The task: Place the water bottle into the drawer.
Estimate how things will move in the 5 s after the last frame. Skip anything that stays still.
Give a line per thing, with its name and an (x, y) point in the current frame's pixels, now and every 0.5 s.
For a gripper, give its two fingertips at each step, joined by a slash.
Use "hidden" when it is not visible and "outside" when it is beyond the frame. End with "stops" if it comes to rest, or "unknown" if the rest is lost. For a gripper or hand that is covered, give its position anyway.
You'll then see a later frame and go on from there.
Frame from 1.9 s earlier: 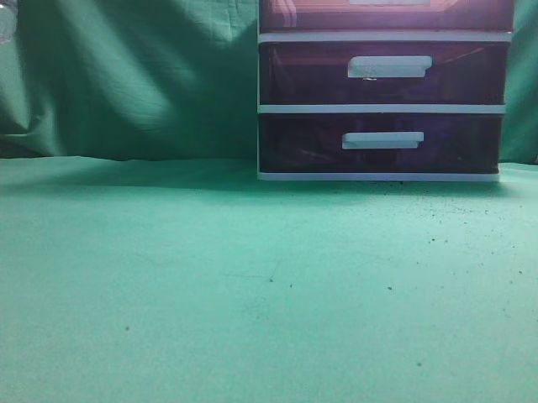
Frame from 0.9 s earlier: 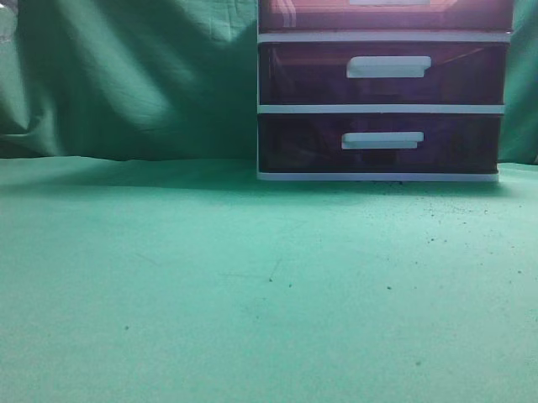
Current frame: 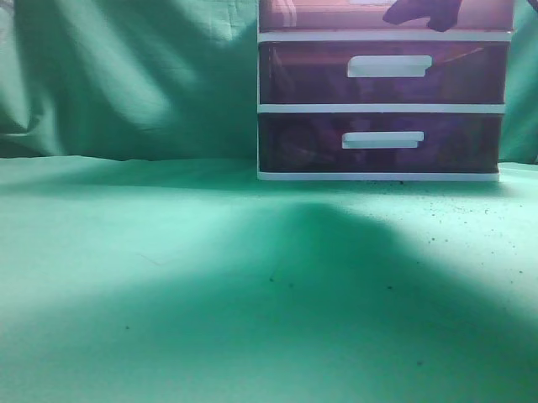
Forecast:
clear water bottle: (4, 17) (1, 15) hidden hidden hidden hidden hidden hidden (304, 13) (361, 12) (418, 11)
translucent purple drawer: (386, 8) (386, 8) (386, 8) (401, 4) (409, 4) stops
black gripper: (385, 18)/(432, 27) (389, 20)/(429, 31) (388, 2)/(429, 35) (435, 0)/(472, 22) outside outside outside outside outside outside outside

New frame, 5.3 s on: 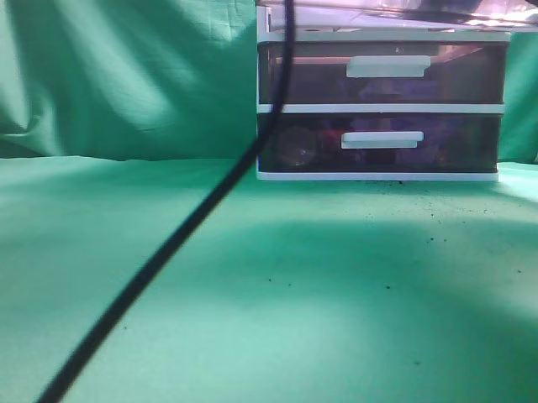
clear water bottle: (450, 10) (443, 10) (425, 13) hidden hidden hidden hidden hidden hidden hidden hidden
translucent purple drawer: (409, 8) (404, 8) (393, 8) (383, 8) stops
black gripper: outside outside (410, 0)/(452, 13) (382, 0)/(422, 22) (380, 0)/(416, 9) (384, 0)/(421, 2) outside outside outside outside outside

